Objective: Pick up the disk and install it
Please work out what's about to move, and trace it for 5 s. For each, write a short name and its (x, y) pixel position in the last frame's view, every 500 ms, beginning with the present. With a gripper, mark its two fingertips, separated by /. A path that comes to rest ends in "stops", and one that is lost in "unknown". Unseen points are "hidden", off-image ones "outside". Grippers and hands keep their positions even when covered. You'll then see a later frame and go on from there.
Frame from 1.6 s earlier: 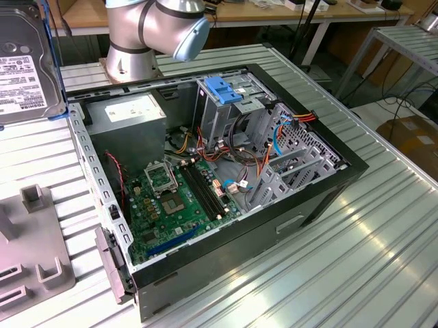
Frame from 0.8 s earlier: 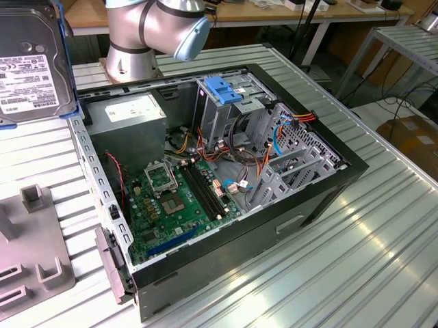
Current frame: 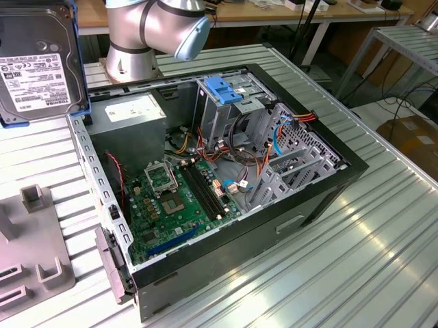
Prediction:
hard disk in blue caddy: (40, 62) (45, 62) (50, 62) (55, 62) (60, 62) (69, 62) (79, 62) (89, 62) (100, 62) (111, 62) (123, 62)
gripper: outside outside/(1, 49) (6, 35)/(10, 48) (16, 35)/(20, 48) (27, 34)/(32, 47) (38, 36)/(42, 48) (48, 36)/(53, 48) (56, 37)/(61, 50) (70, 37)/(76, 50) (85, 37)/(91, 49) (99, 36)/(105, 48)

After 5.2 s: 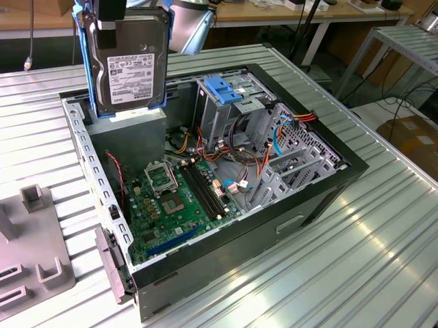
hard disk in blue caddy: (127, 62) (139, 65) (152, 68) (161, 71) (168, 73) (172, 74) (175, 75) (175, 76) (176, 77) (177, 78) (179, 81)
gripper: (102, 37)/(109, 48) (109, 39)/(116, 50) (126, 45)/(134, 56) (138, 47)/(146, 59) (145, 49)/(153, 61) (153, 51)/(161, 62) (153, 51)/(161, 62) (154, 51)/(162, 63) (155, 53)/(163, 65) (156, 54)/(164, 66) (158, 57)/(166, 68)

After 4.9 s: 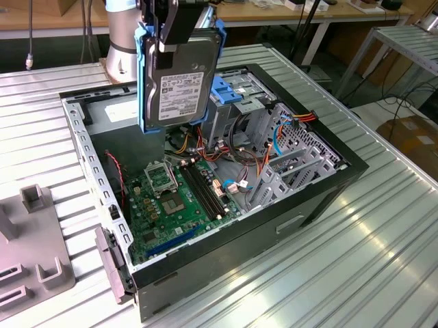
hard disk in blue caddy: (179, 80) (183, 85) (192, 89) (204, 92) (213, 90) (222, 88) (231, 86) (239, 87) (246, 91) (252, 96) (258, 100)
gripper: (157, 56)/(165, 68) (161, 61)/(169, 73) (168, 69)/(177, 81) (183, 67)/(192, 79) (204, 64)/(213, 75) (214, 62)/(224, 74) (217, 60)/(227, 71) (221, 61)/(232, 73) (227, 66)/(238, 78) (236, 74)/(247, 86) (243, 78)/(255, 91)

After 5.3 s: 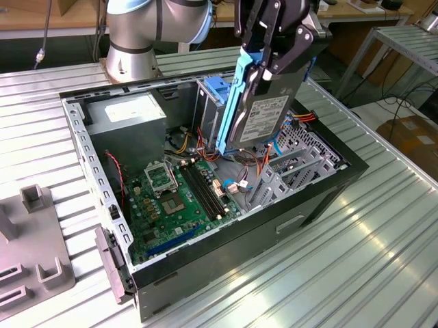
hard disk in blue caddy: (262, 102) (267, 104) (269, 105) (270, 105) (270, 105) (273, 107) (281, 110) (290, 113) (298, 115) (305, 115) (309, 115)
gripper: (247, 79)/(259, 92) (254, 80)/(265, 93) (256, 80)/(268, 92) (256, 80)/(268, 92) (256, 80)/(268, 92) (259, 82)/(270, 95) (266, 87)/(278, 99) (279, 88)/(291, 100) (287, 90)/(299, 102) (293, 92)/(305, 104) (301, 91)/(313, 103)

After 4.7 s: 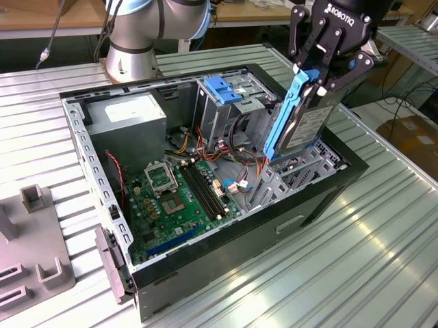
hard disk in blue caddy: (308, 114) (309, 116) (311, 118) (313, 120) (312, 122) (312, 123) (311, 125) stops
gripper: (297, 92)/(309, 103) (301, 92)/(313, 104) (302, 95)/(314, 107) (304, 97)/(316, 109) (304, 98)/(317, 110) (304, 100)/(316, 111) (303, 101)/(315, 113) (305, 102)/(317, 114) stops

